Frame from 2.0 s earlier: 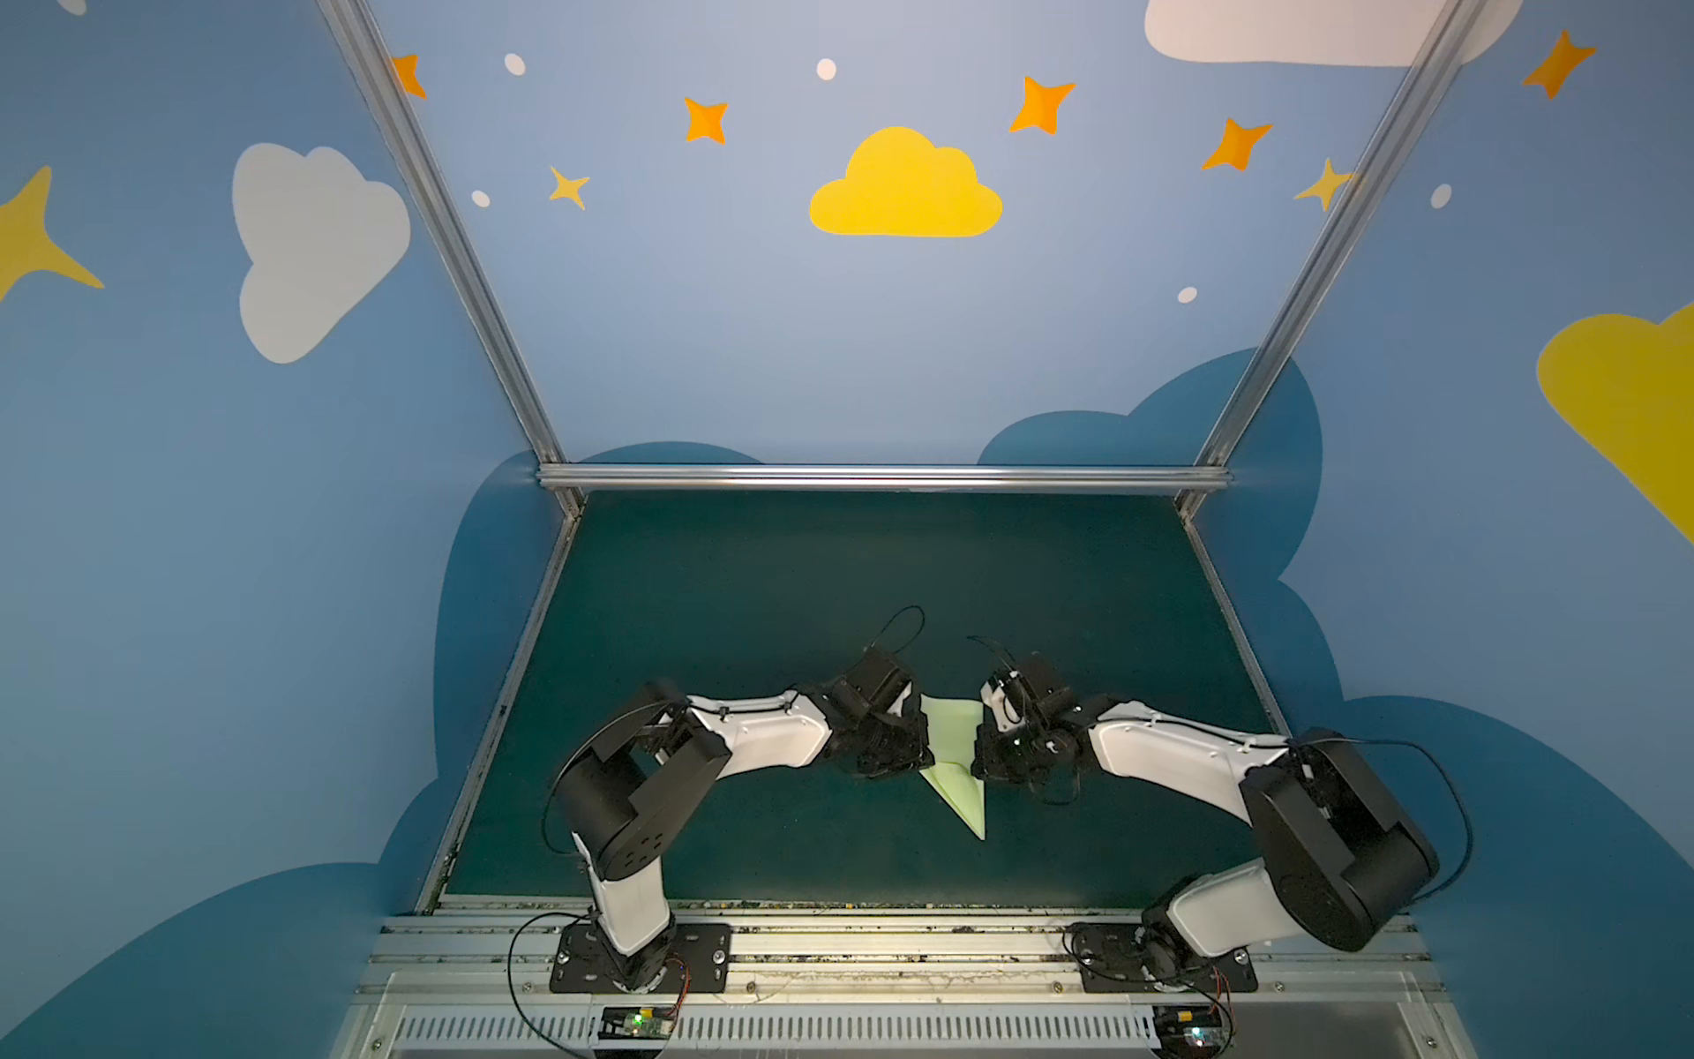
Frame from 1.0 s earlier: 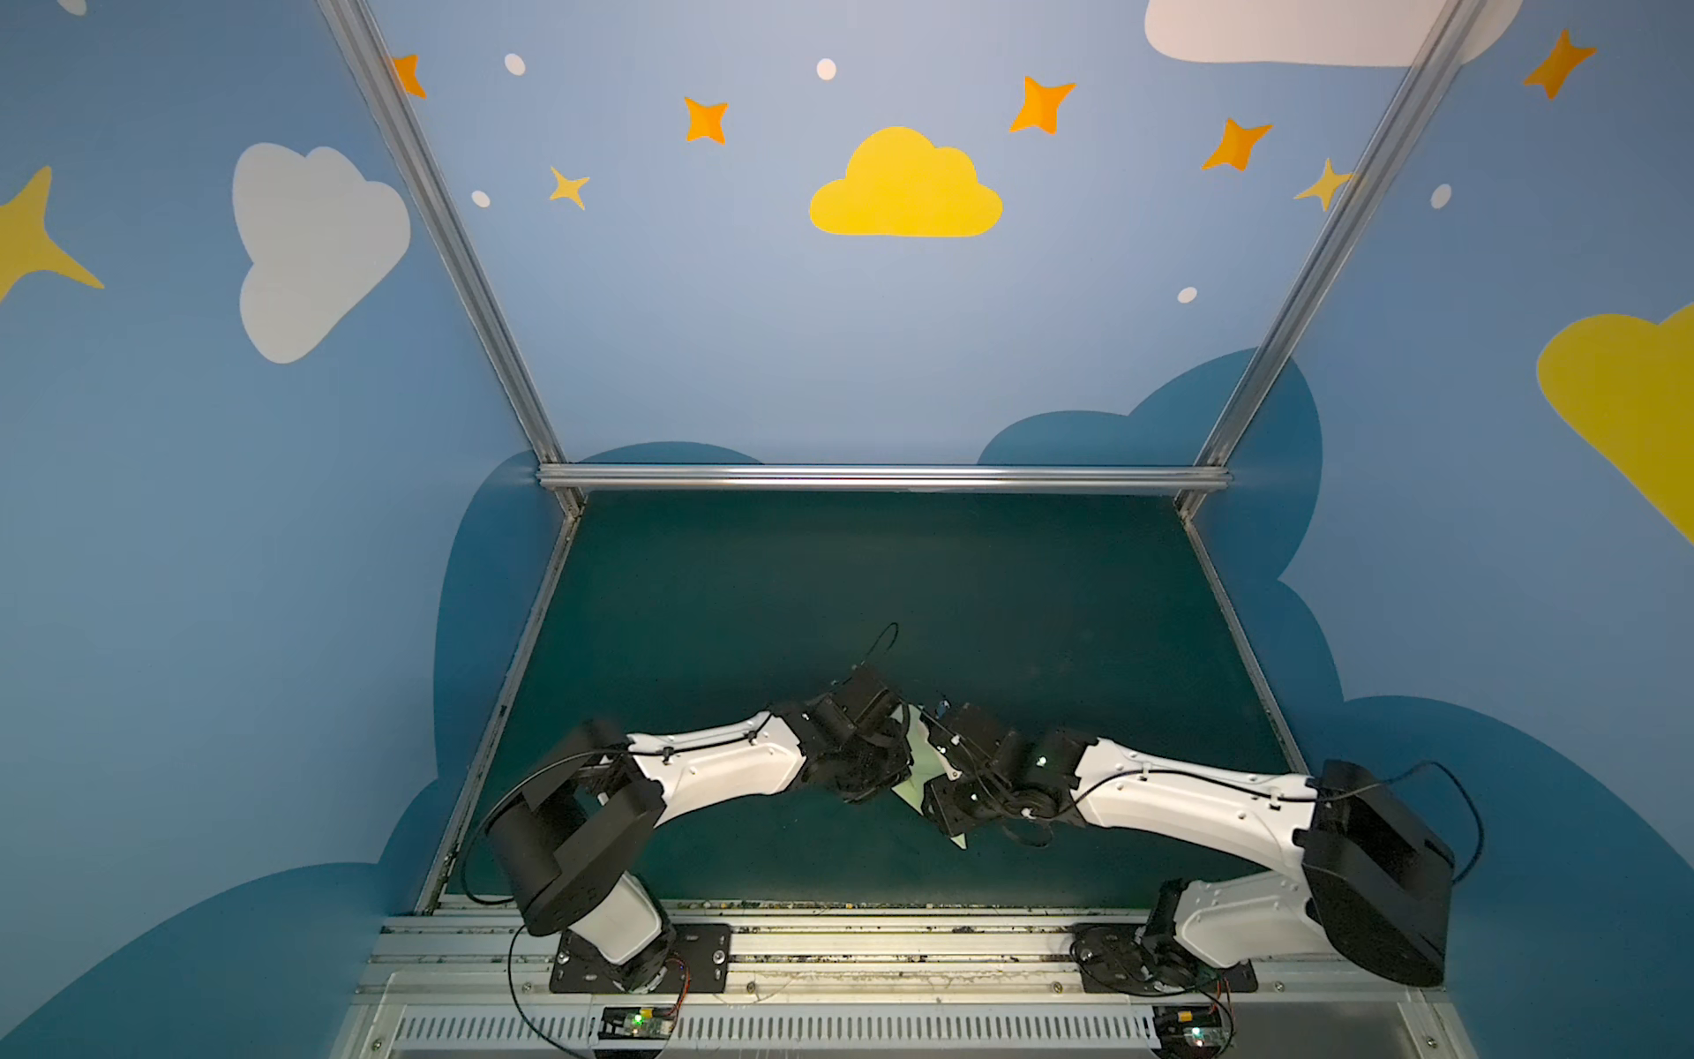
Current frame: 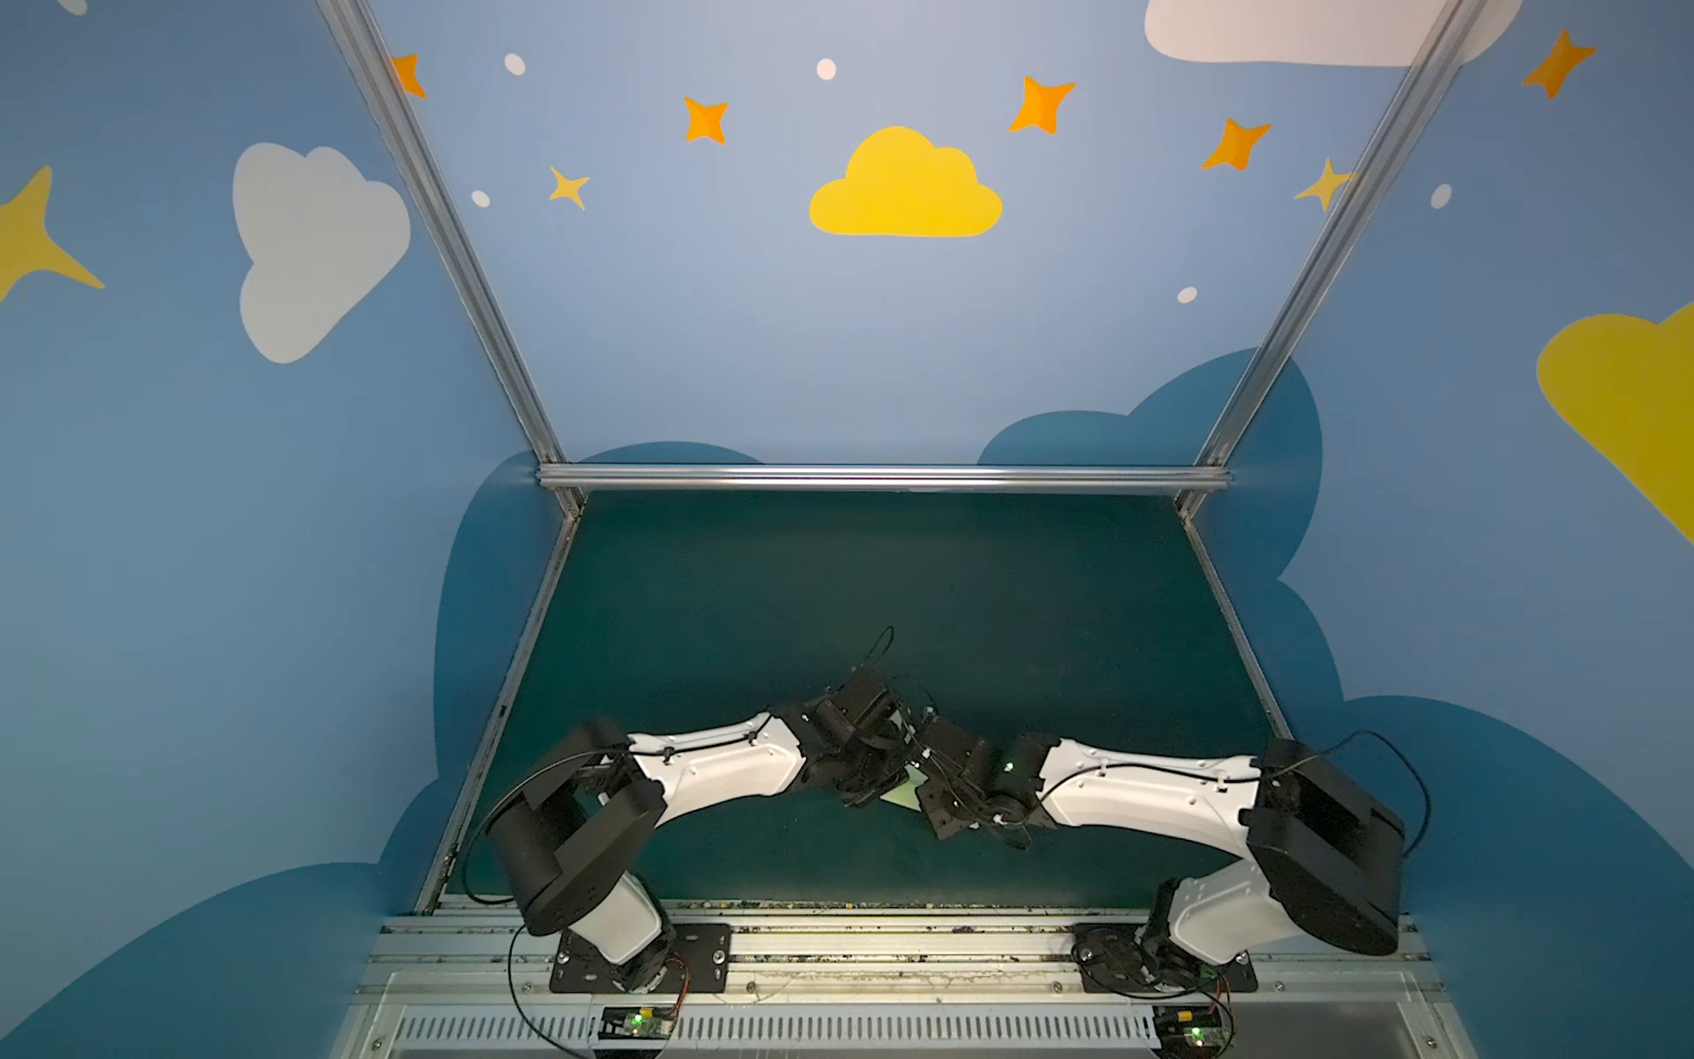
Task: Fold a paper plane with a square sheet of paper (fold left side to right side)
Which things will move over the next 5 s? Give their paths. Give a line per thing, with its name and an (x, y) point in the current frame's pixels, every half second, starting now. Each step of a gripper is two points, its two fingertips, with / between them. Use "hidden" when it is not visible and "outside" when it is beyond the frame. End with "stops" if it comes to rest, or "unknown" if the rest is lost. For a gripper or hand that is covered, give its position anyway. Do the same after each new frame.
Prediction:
left gripper: (905, 773)/(900, 778) (891, 736)/(886, 743) (887, 760)/(881, 768) (921, 762)/(916, 768) (921, 768)/(916, 773) (921, 768)/(916, 773) (920, 769)/(914, 775) (934, 764)/(929, 770) stops
right gripper: (918, 797)/(929, 813) (926, 799)/(934, 813) (945, 797)/(950, 805) (942, 797)/(948, 802) (945, 792)/(950, 800) stops

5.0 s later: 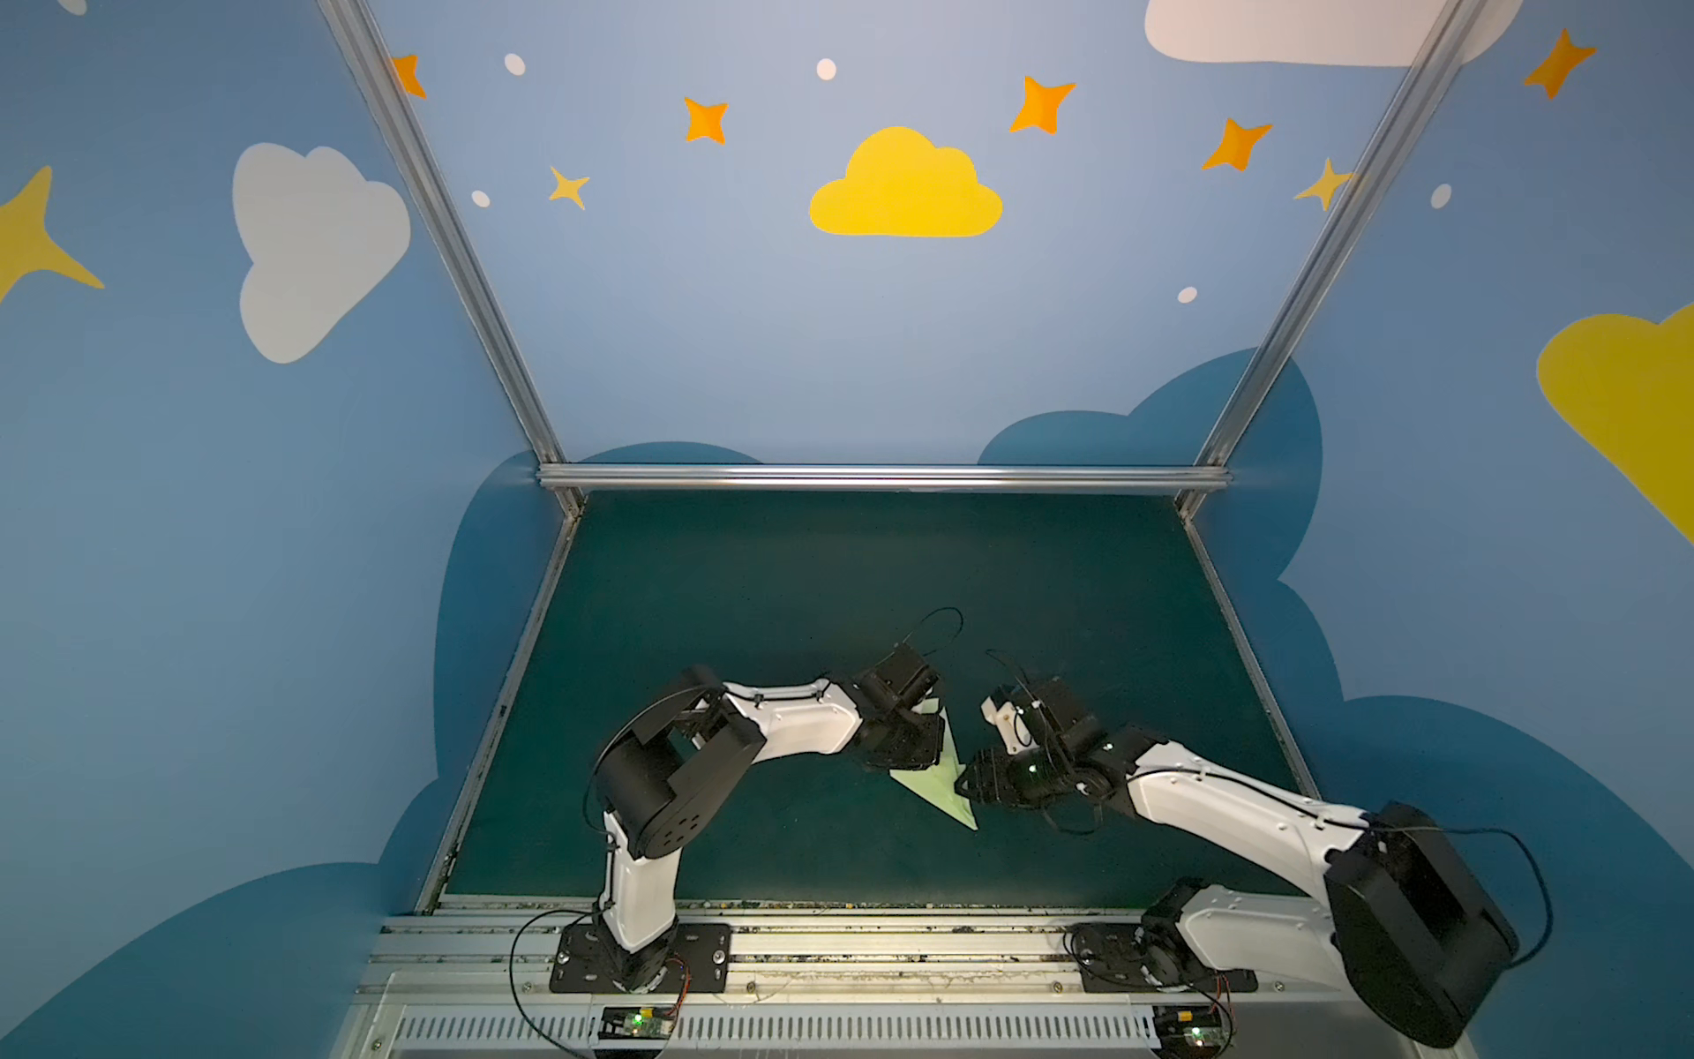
right gripper: (953, 784)/(956, 792) (946, 790)/(951, 796) (952, 796)/(958, 801) (957, 801)/(962, 806) (952, 797)/(958, 803) (951, 791)/(956, 798) (958, 797)/(963, 802) (960, 801)/(965, 807) (963, 806)/(969, 812) stops

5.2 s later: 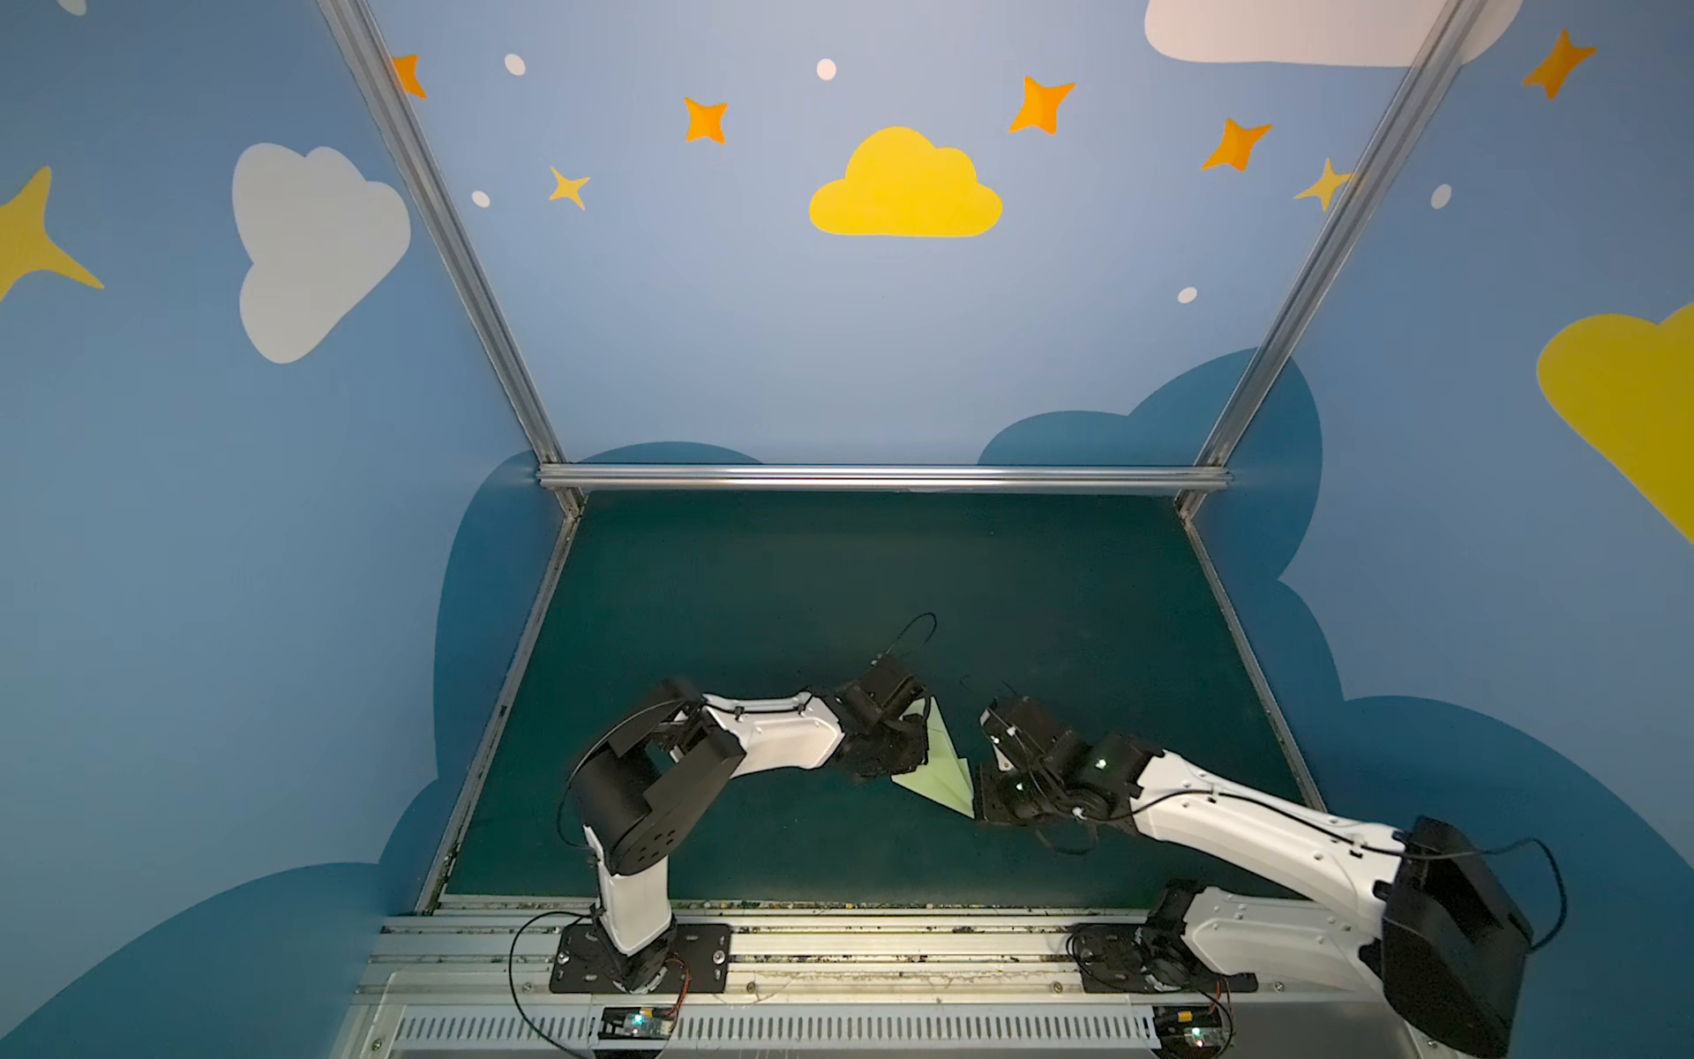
left gripper: (924, 762)/(918, 768) (924, 762)/(918, 768) (919, 760)/(914, 765) (938, 766)/(933, 772) (915, 741)/(910, 746) (887, 710)/(882, 716) (868, 686)/(863, 691) (930, 741)/(925, 746) (940, 754)/(935, 759) stops

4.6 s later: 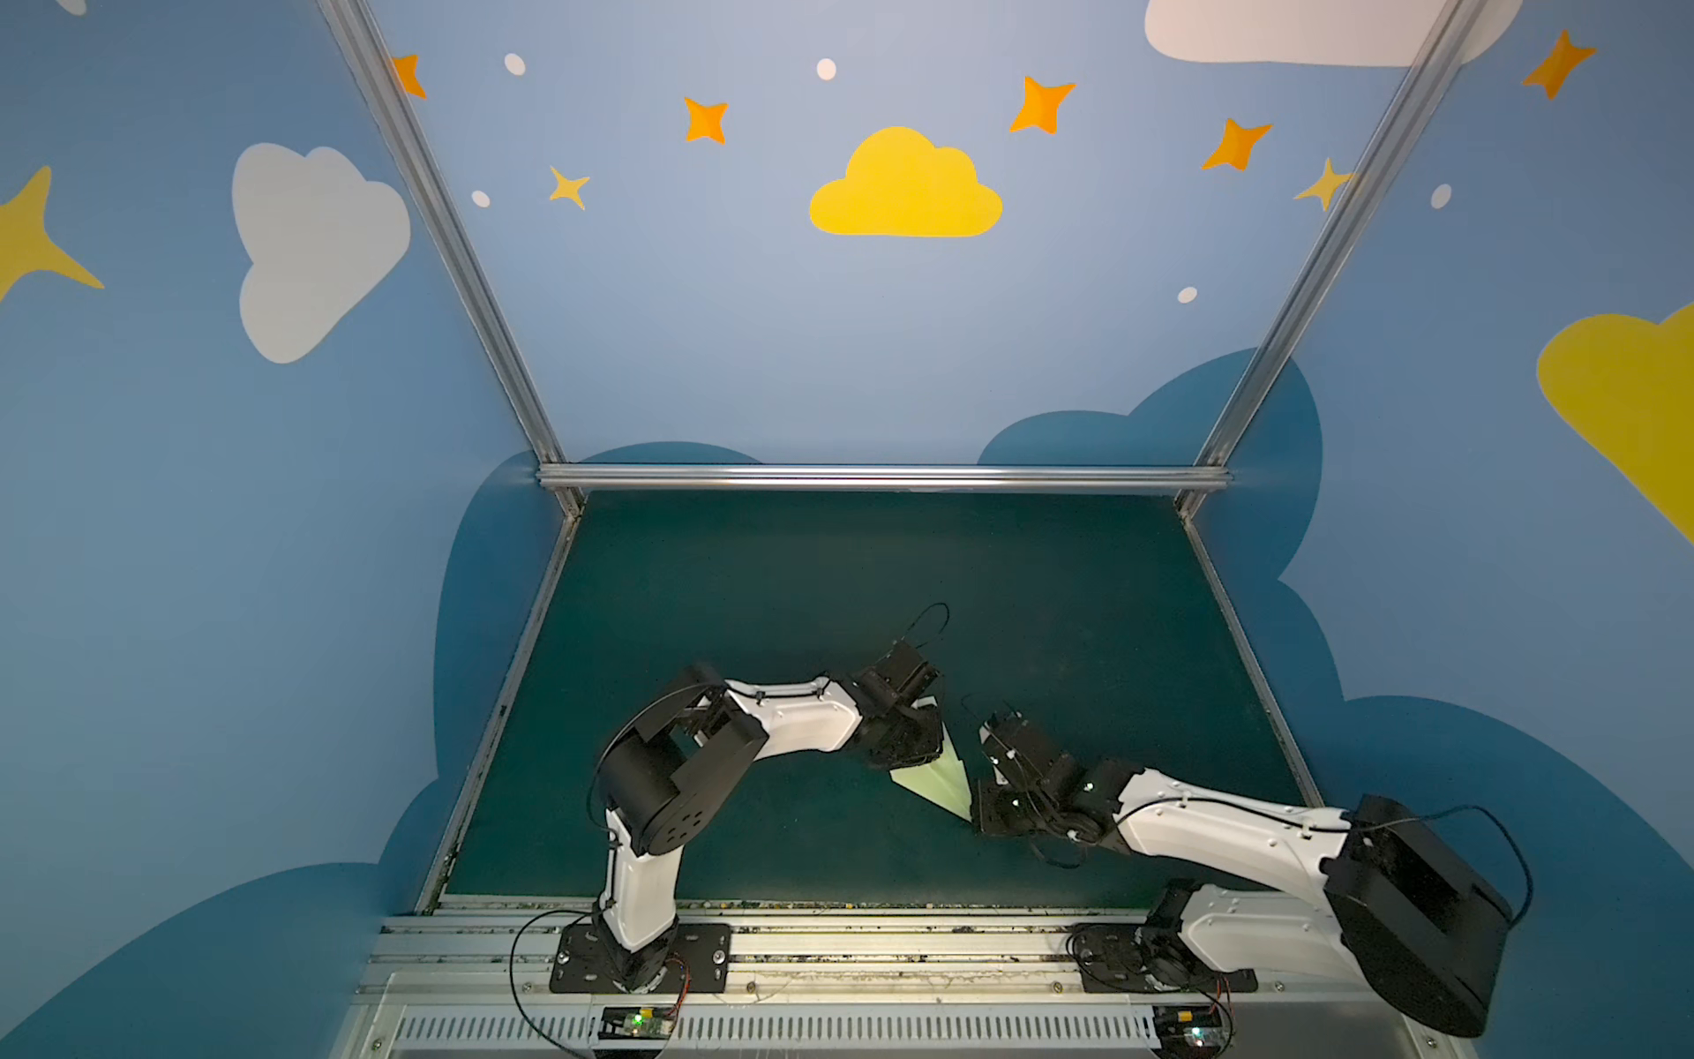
left gripper: (937, 755)/(932, 760) (937, 755)/(932, 760) (930, 755)/(924, 760) (929, 755)/(924, 760) (927, 755)/(922, 760) (943, 774)/(938, 779) (956, 786)/(950, 792) (929, 760)/(924, 765) (892, 723)/(887, 731) (850, 695)/(845, 703) (903, 723)/(897, 731)
right gripper: (971, 821)/(977, 826) (976, 833)/(982, 838) (1019, 866)/(1024, 874) (969, 818)/(975, 824) stops

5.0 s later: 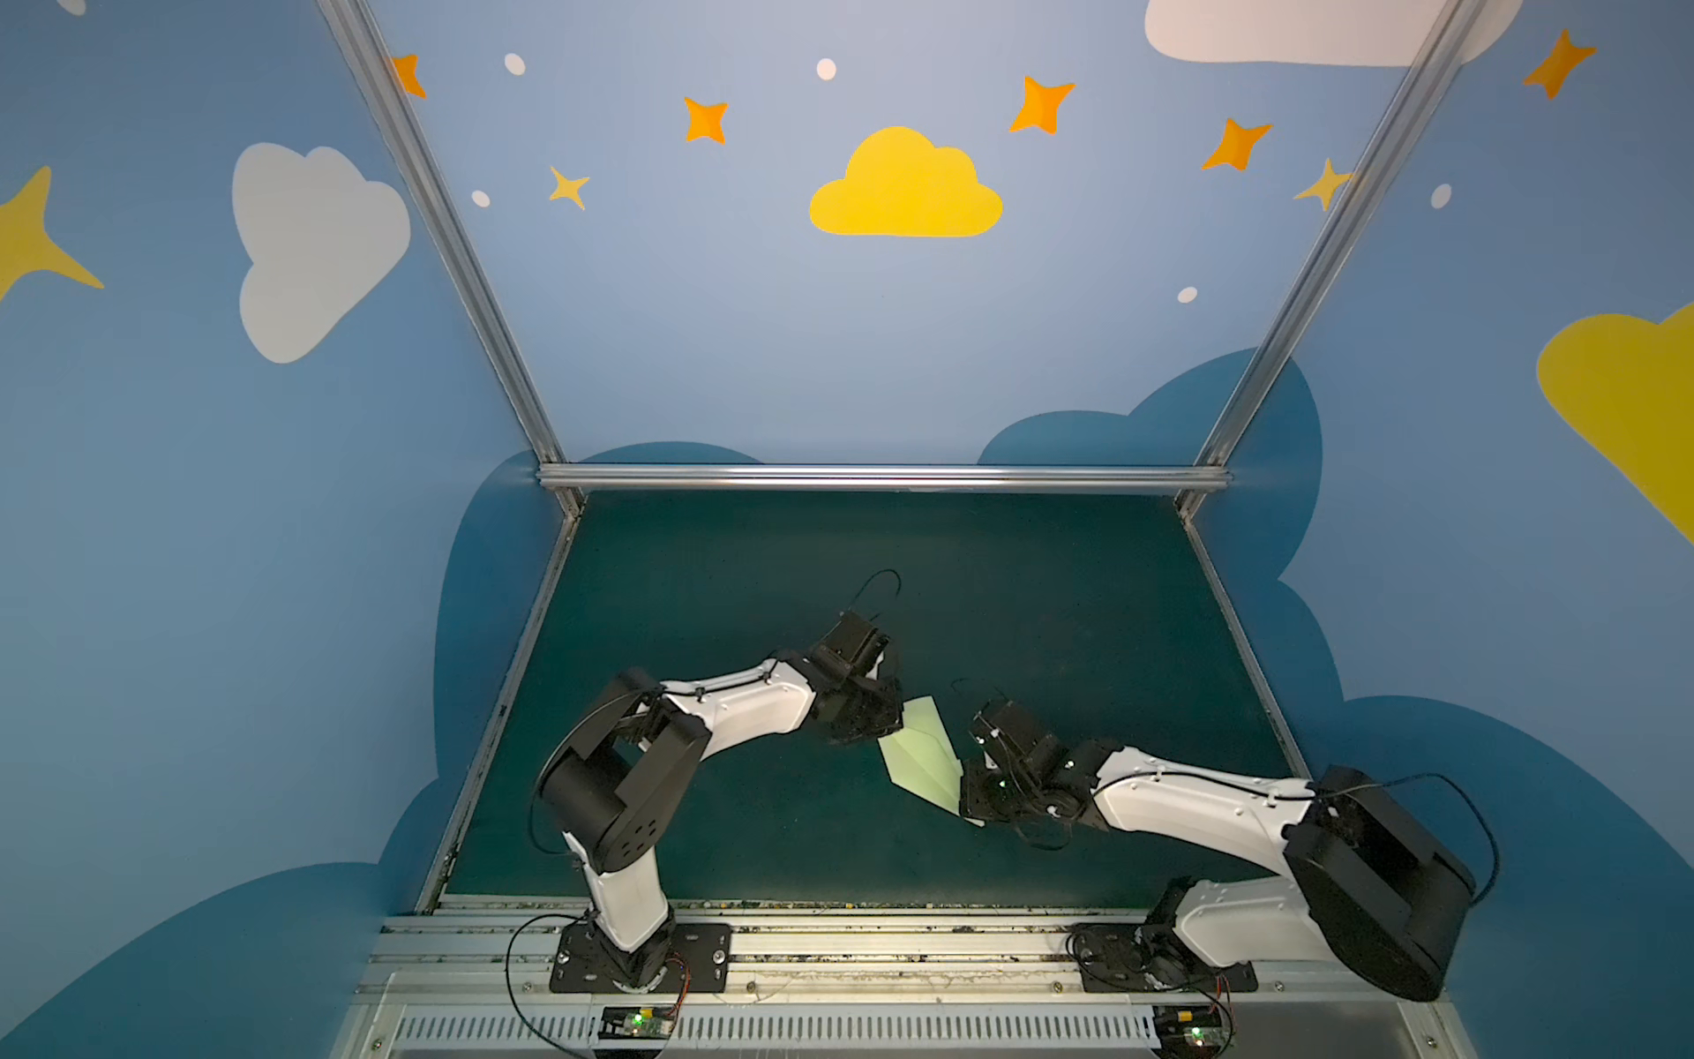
light green folded paper: (921, 752) (921, 752) (921, 752) (921, 752) (921, 752) (924, 747) (928, 740) (998, 609) hidden (969, 741) (966, 741)
left gripper: (903, 723)/(897, 731) (911, 736)/(905, 741) (911, 736)/(905, 741) (911, 736)/(905, 741) (911, 736)/(905, 741) (905, 726)/(900, 733) (899, 715)/(893, 722) (823, 622)/(818, 630) (783, 651)/(778, 659) (778, 651)/(773, 659) (900, 733)/(895, 741)
right gripper: (963, 810)/(969, 815) (969, 818)/(974, 823) (1014, 860)/(1019, 871) (996, 825)/(988, 840) (974, 807)/(969, 819) (977, 788)/(977, 797) (988, 767)/(990, 775) (1046, 627)/(1048, 635) (863, 633)/(873, 651) (754, 741)/(760, 770) (1008, 744)/(1008, 757)

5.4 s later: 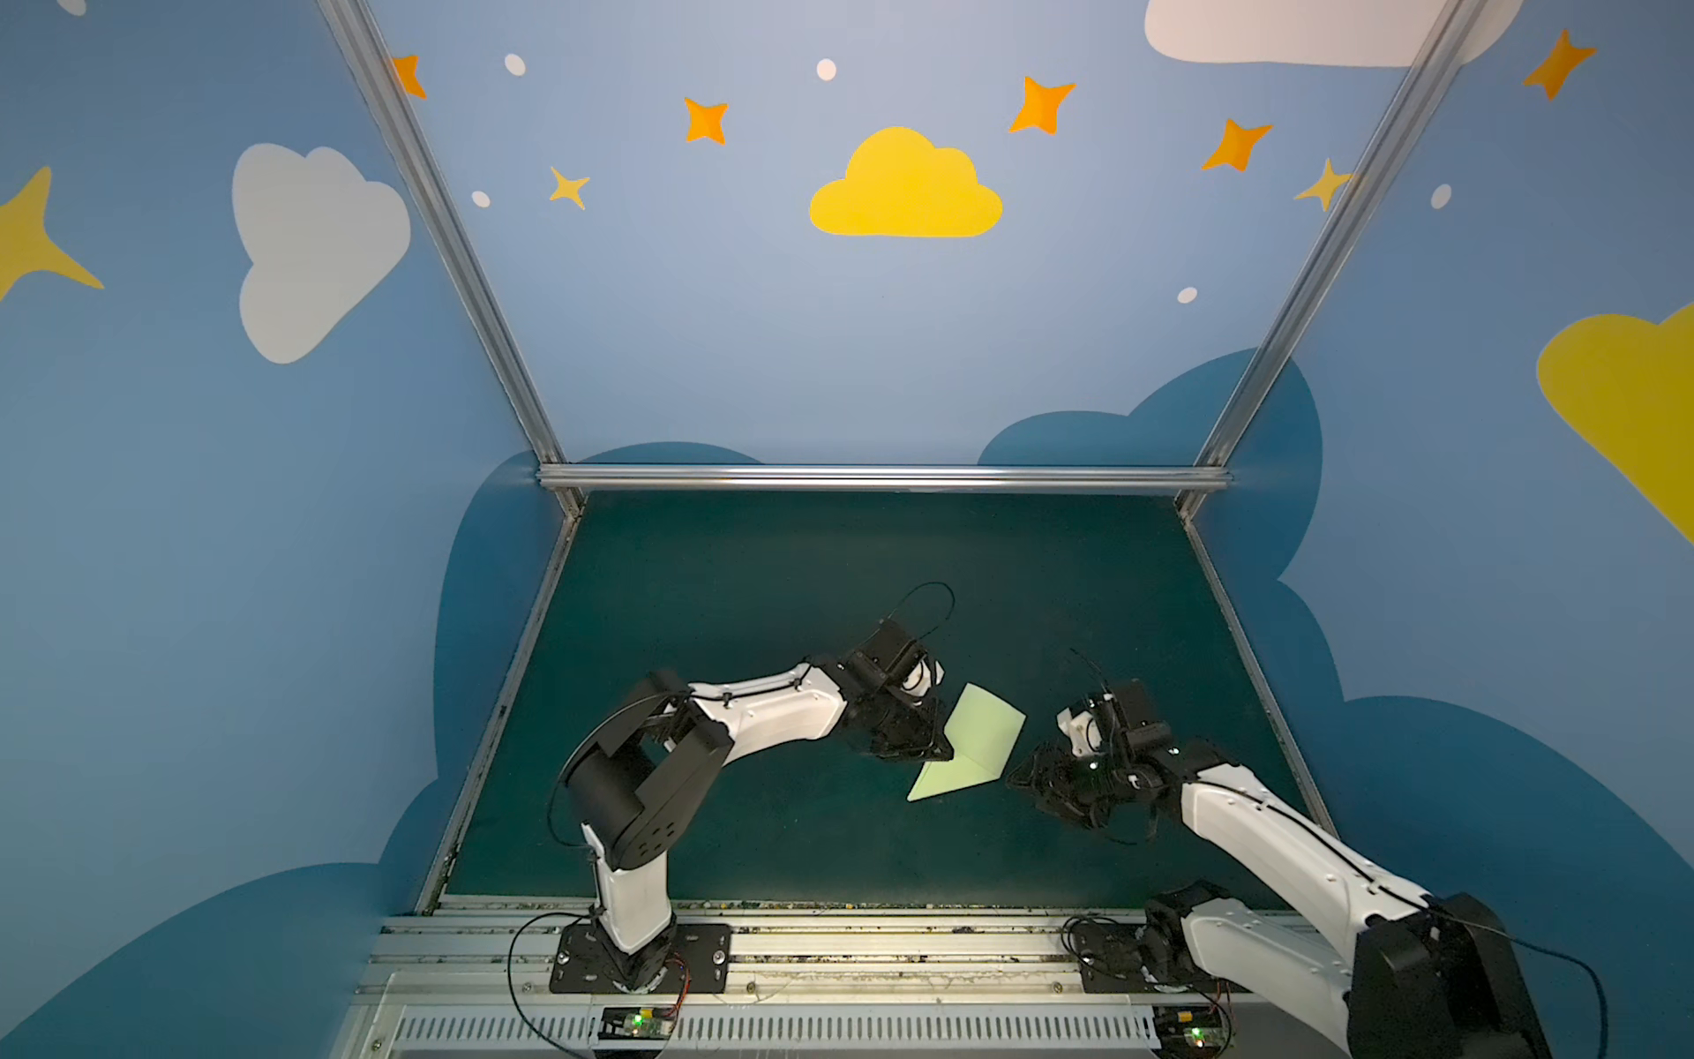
left gripper: (953, 752)/(948, 757) (950, 741)/(945, 747) (942, 747)/(937, 752) (933, 741)/(928, 746) (938, 749)/(922, 767) (964, 758)/(946, 788) (979, 756)/(963, 784) (985, 753)/(969, 780) stops
right gripper: (1016, 770)/(1003, 781) (1011, 768)/(998, 781) (998, 762)/(990, 773) (994, 761)/(992, 769) (989, 746)/(991, 754) stops

